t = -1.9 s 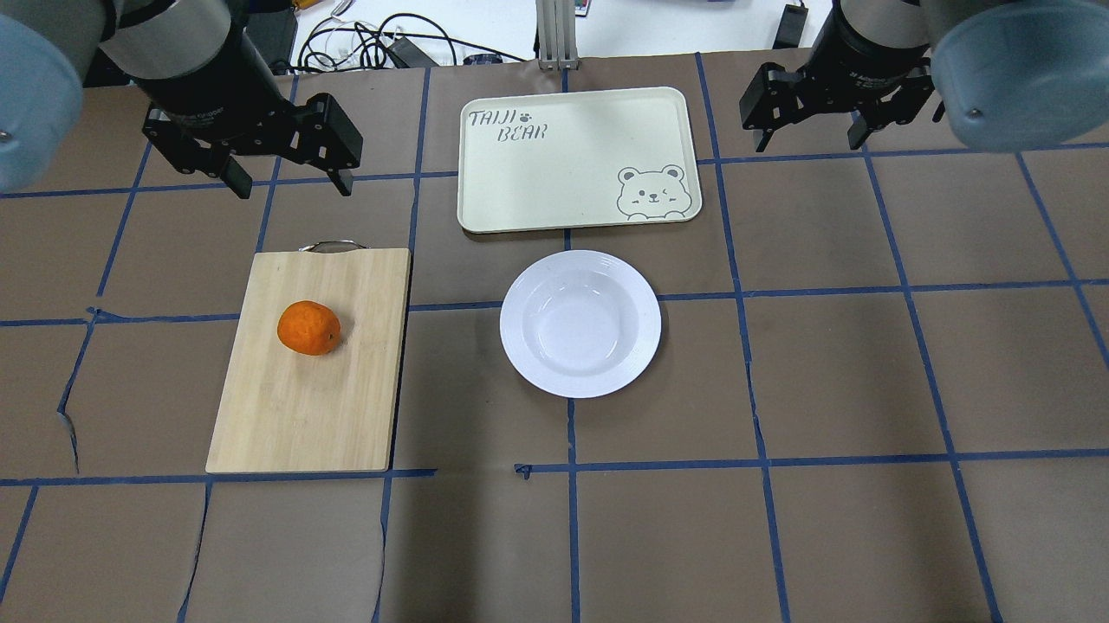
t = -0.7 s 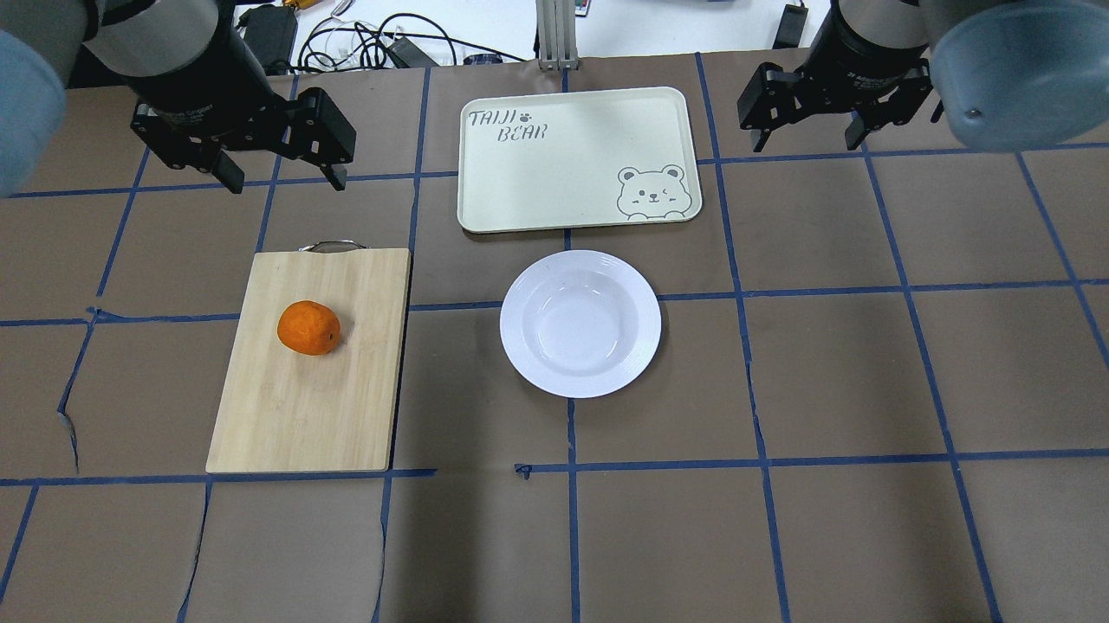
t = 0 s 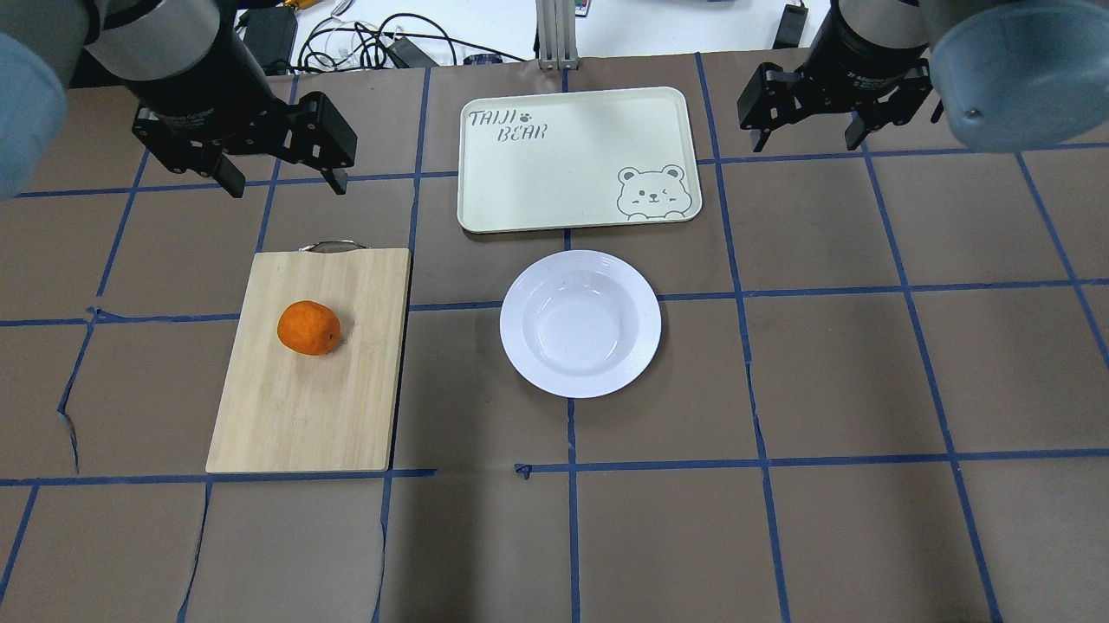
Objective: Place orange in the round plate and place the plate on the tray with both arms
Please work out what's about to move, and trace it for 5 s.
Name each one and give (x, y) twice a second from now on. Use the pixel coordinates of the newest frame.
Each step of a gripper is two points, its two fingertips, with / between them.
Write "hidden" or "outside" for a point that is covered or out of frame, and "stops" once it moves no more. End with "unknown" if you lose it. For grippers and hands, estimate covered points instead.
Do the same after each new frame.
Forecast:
orange: (308, 327) (308, 327) (308, 327) (308, 327) (309, 327) (312, 327) (312, 327) (314, 320) (311, 309) (303, 301) (301, 297)
robot's left gripper: (245, 190)/(339, 185) (245, 192)/(338, 187) (257, 255)/(339, 258) (278, 290)/(345, 307) (279, 320)/(338, 342) (285, 335)/(339, 357) (283, 330)/(339, 352) (286, 321)/(342, 343) (284, 309)/(339, 329) (282, 302)/(335, 319) (269, 301)/(323, 316)

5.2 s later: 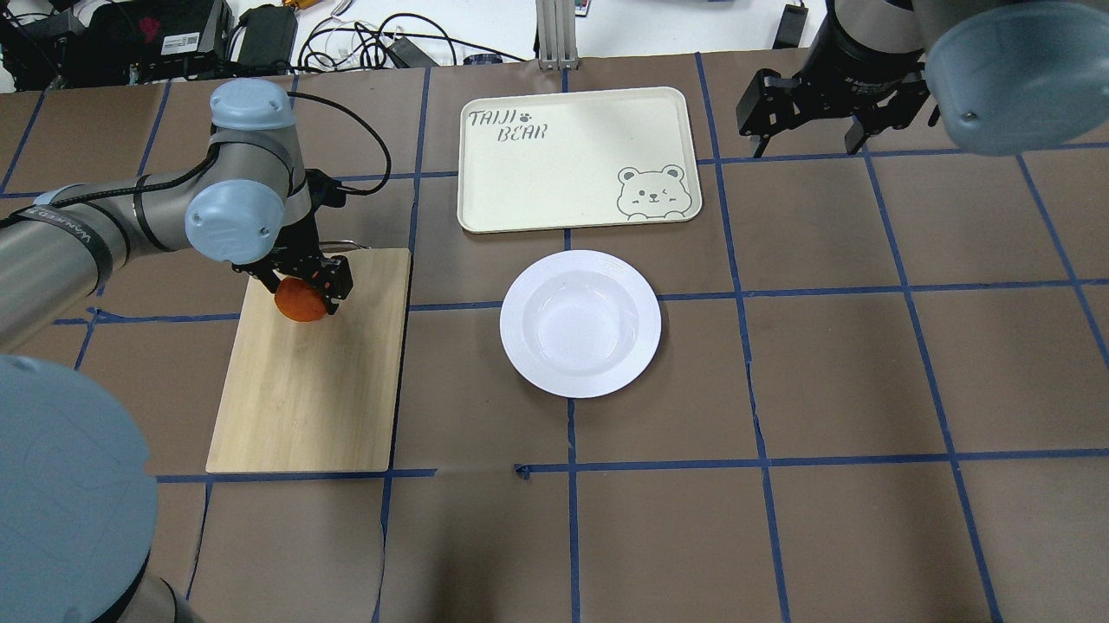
orange: (302, 296) (335, 293) (389, 290) (476, 307) (563, 323) (593, 313) (596, 303) (596, 315) (590, 322) stops
robot's left gripper: (278, 298)/(331, 311) (309, 291)/(360, 301) (369, 290)/(421, 294) (504, 300)/(558, 296) (552, 314)/(615, 309) (527, 290)/(592, 285) (419, 266)/(493, 261) (353, 245)/(440, 239) (322, 237)/(416, 232) (251, 219)/(347, 217) (222, 216)/(316, 218)
robot's right gripper: (758, 150)/(844, 148) (758, 150)/(844, 148) (758, 151)/(844, 149) (758, 162)/(843, 160) (757, 164)/(843, 162) (758, 164)/(843, 162) (739, 162)/(820, 164) (687, 230)/(752, 237) (654, 280)/(710, 295) (632, 302)/(683, 319) (627, 316)/(678, 333)

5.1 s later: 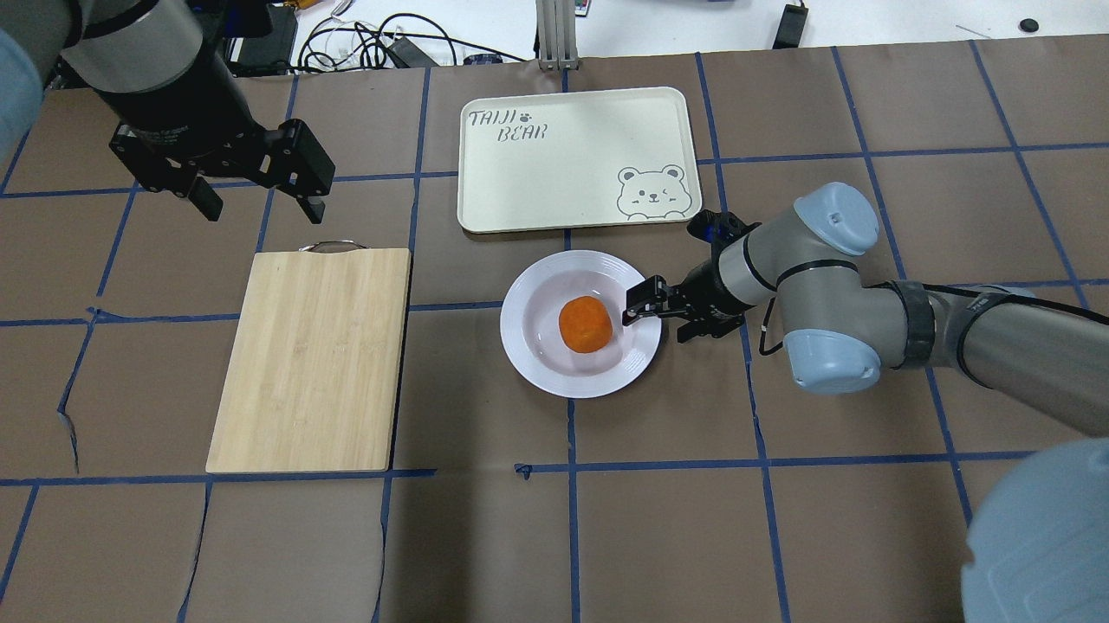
orange: (586, 324) (581, 324) (581, 324) (582, 324) (583, 266) (584, 209) (577, 166) (563, 152) (548, 157) (559, 157) (570, 157)
white round plate: (580, 324) (580, 324) (581, 324) (582, 324) (584, 265) (586, 206) (581, 163) stops
robot's left gripper: (222, 215)/(316, 216) (229, 209)/(322, 202) (227, 208)/(320, 201) stops
robot's right gripper: (626, 318)/(676, 334) (613, 325)/(663, 341) (614, 328)/(655, 341) (622, 332)/(643, 339) (629, 317)/(634, 318) (635, 233)/(638, 234) (621, 161)/(624, 163) (614, 165)/(618, 168) (625, 138)/(656, 155) (674, 107)/(733, 124) (722, 112)/(801, 113)

